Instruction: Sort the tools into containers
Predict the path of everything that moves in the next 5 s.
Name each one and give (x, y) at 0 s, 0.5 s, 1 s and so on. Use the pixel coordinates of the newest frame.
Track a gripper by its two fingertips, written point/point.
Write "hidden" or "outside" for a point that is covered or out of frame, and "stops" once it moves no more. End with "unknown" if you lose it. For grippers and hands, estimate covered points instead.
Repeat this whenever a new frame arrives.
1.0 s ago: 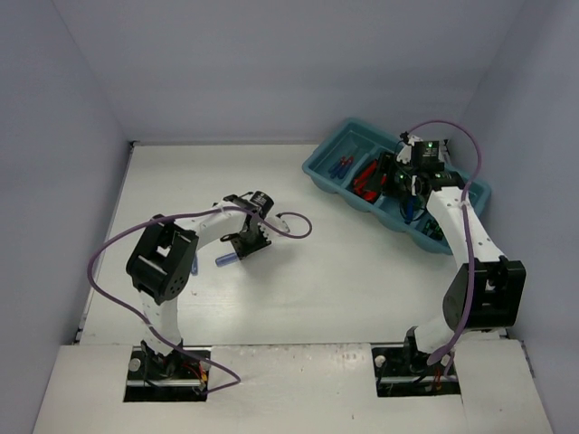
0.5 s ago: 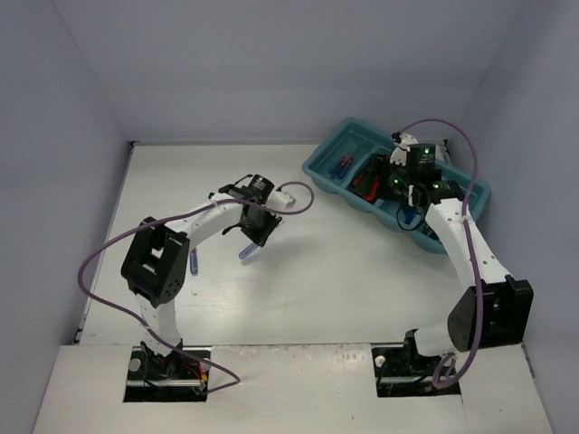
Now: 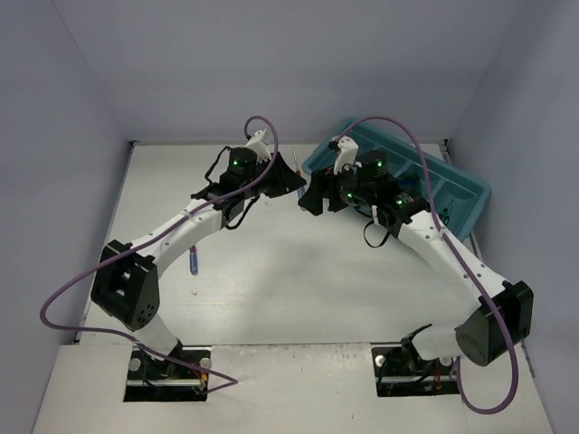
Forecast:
blue and red screwdriver: (299, 178) (299, 167) (299, 168) (318, 153) (343, 163) (343, 164) (342, 164) (342, 164) (342, 164) (342, 164) hidden
blue and red screwdriver: (193, 251) (193, 251) (193, 251) (193, 251) (193, 251) (193, 251) (199, 245) (224, 216) (250, 185) (276, 161) (327, 147)
robot's left gripper: (302, 183)/(306, 182) (305, 172)/(308, 171) (305, 175)/(309, 173) (269, 187)/(284, 179) (193, 226)/(218, 218) (185, 256)/(205, 249) (200, 250)/(204, 249) (242, 194)/(246, 192) (271, 179)/(274, 177) (261, 182)/(276, 175) (198, 205)/(226, 199)
robot's right gripper: (300, 202)/(320, 193) (297, 201)/(315, 193) (300, 196)/(307, 192) (315, 178)/(322, 178) (337, 157)/(350, 162) (342, 150)/(360, 155) (350, 169)/(371, 171) (284, 211)/(304, 201) (260, 205)/(277, 194) (271, 194)/(277, 191) (328, 157)/(335, 160)

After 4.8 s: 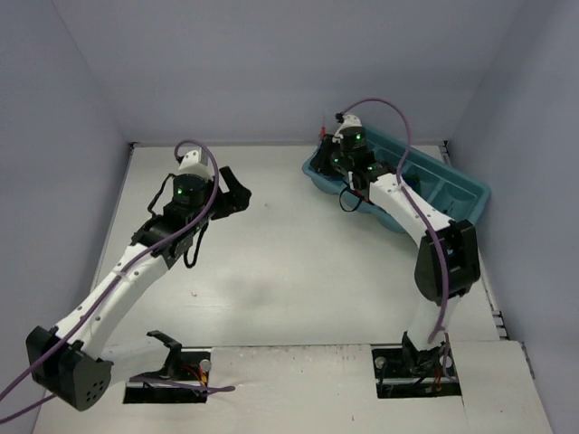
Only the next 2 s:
blue and red screwdriver: (323, 139) (337, 162) (339, 160) stops
robot's left gripper: (225, 197)/(250, 190) (174, 220)/(204, 214) (155, 204)/(190, 200) (114, 220)/(157, 214) (116, 232)/(161, 228)
robot's right gripper: (311, 162)/(317, 163) (320, 152)/(342, 161) (357, 138)/(393, 143) (434, 216)/(481, 223) (456, 232)/(504, 246)

